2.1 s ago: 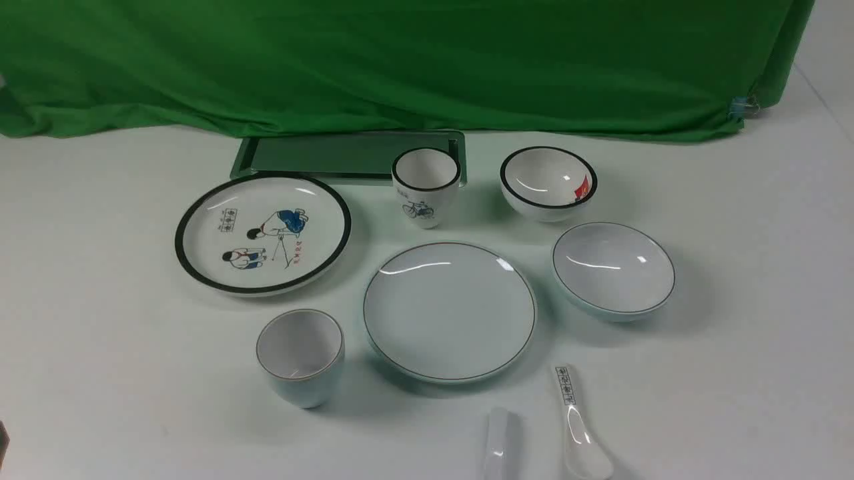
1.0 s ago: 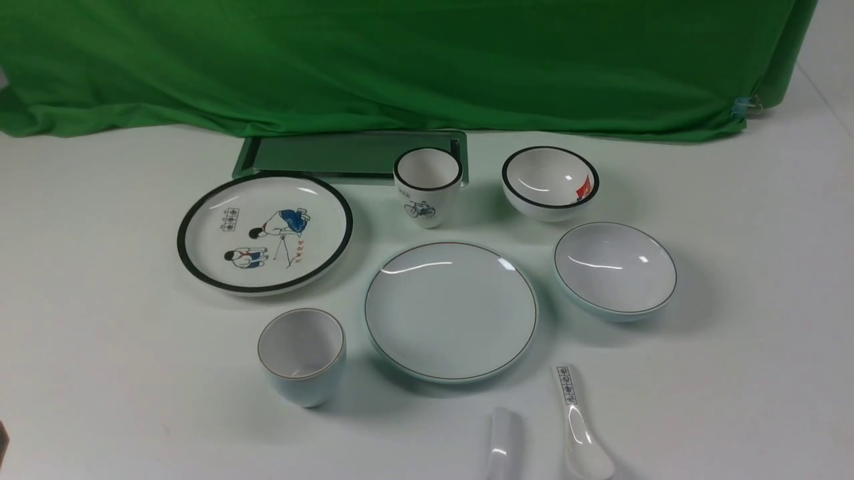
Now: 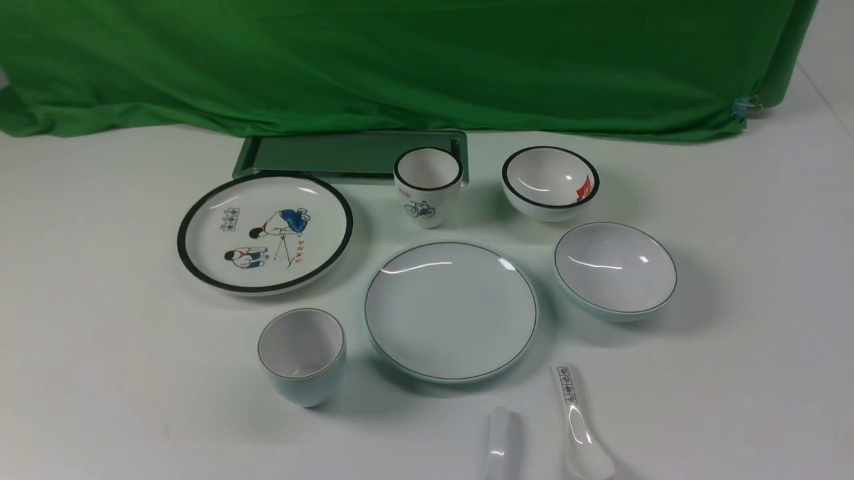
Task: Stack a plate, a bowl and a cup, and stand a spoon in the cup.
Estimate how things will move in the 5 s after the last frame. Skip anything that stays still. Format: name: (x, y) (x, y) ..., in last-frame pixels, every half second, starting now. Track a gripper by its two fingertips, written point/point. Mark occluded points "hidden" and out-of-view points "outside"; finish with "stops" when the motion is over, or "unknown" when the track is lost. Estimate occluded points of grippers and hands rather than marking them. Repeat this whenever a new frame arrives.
pale blue bowl: (615, 272) (615, 272) (615, 272) (615, 272) (615, 272) (614, 274) (551, 266) (463, 261) (444, 293) stops
pale blue cup: (302, 357) (302, 357) (302, 357) (302, 357) (302, 357) (302, 357) (302, 357) (302, 357) (302, 357) (302, 357) (344, 296)
robot's left gripper: outside outside outside (75, 267)/(76, 268) (309, 223)/(310, 224) (335, 252)/(336, 253) (295, 240)/(296, 240) (265, 230)/(266, 231) (260, 235)/(264, 238) (213, 279)/(264, 302) (264, 342)/(278, 349)
robot's right gripper: outside outside outside (817, 271)/(819, 271) (704, 245)/(735, 237) (652, 275)/(679, 271) (652, 229)/(659, 228) (496, 244)/(502, 241) (485, 266)/(493, 262) (537, 204)/(568, 184) (554, 194)/(586, 172)

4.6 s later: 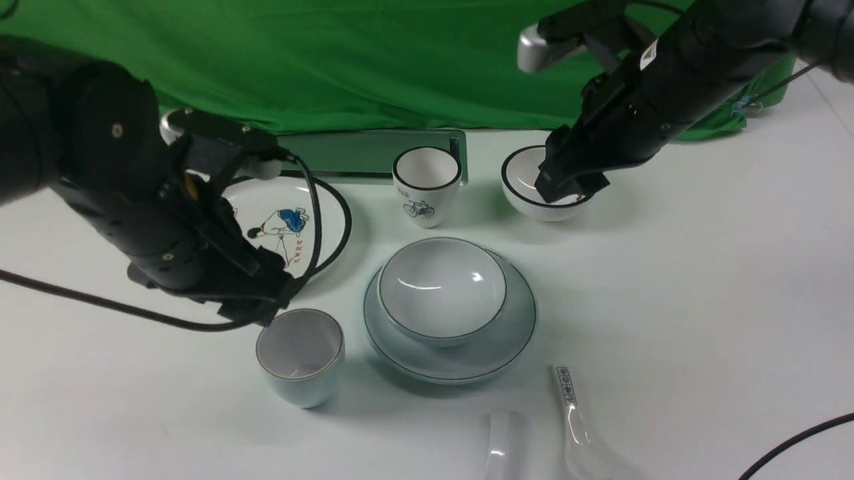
pale blue cup: (302, 357) (354, 280) (408, 230) (445, 269) (447, 278) stops
plain pale ceramic spoon: (499, 456) (499, 456) (499, 456) (499, 456) (499, 456) (499, 456) (499, 456) (499, 456) (492, 360) (475, 223) (438, 189)
robot's left gripper: (218, 291)/(270, 314) (270, 335)/(275, 337) (396, 219)/(398, 220) (431, 238)/(434, 240) (415, 240)/(433, 253) (303, 71)/(339, 93) (169, 337)/(170, 337) (134, 413)/(134, 413) (146, 409)/(146, 409) (160, 386)/(160, 386) (184, 341)/(184, 341)
robot's right gripper: (544, 190)/(576, 169) (558, 196)/(590, 173) (579, 163)/(613, 137) (601, 124)/(637, 96) (606, 142)/(642, 114) (595, 286)/(626, 253) (512, 390)/(537, 369) (478, 438)/(523, 418) (469, 455)/(486, 443) (430, 152)/(449, 140) (402, 119)/(419, 109)

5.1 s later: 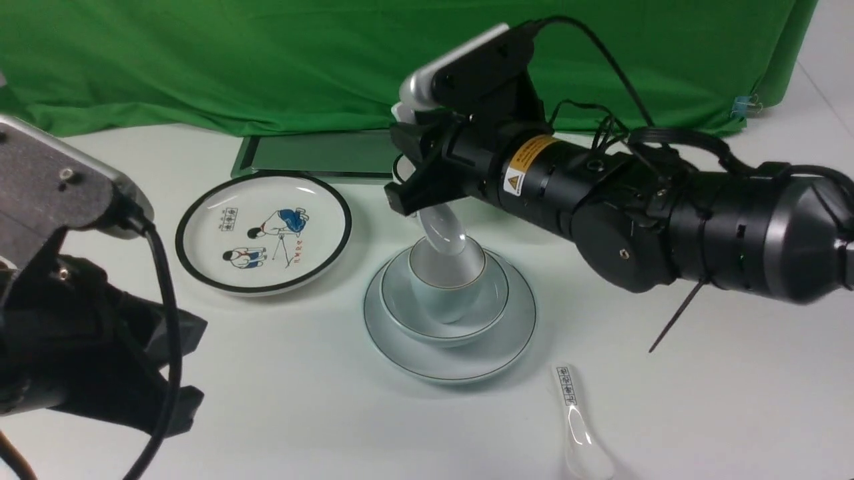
plain pale ceramic spoon: (431, 191) (434, 221) (436, 239) stops
robot's left gripper: (187, 329)/(188, 330) (183, 313)/(183, 313) (55, 371)/(56, 372) outside outside outside outside outside outside outside outside
robot's right gripper: (399, 134)/(416, 123) (401, 182)/(422, 168) (473, 120)/(491, 107) (681, 128)/(682, 127) outside outside outside outside outside stops

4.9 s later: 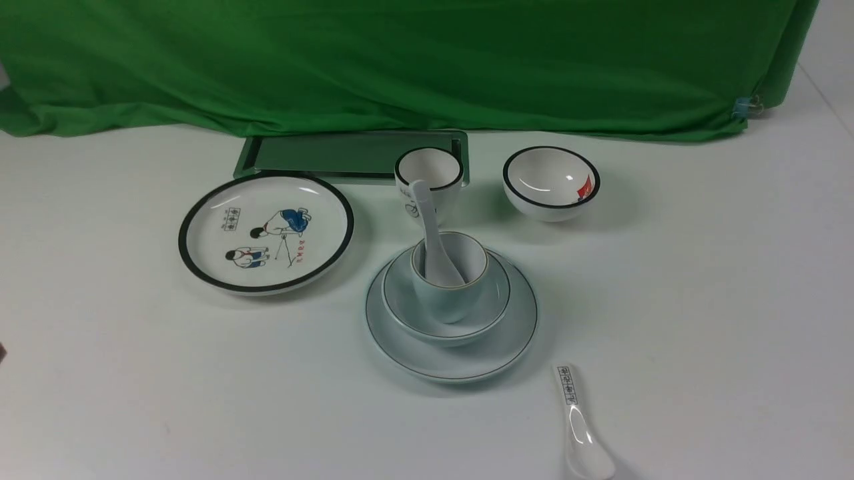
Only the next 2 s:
robot's left gripper: outside (14, 420)/(16, 420) (18, 434)/(20, 434) stops

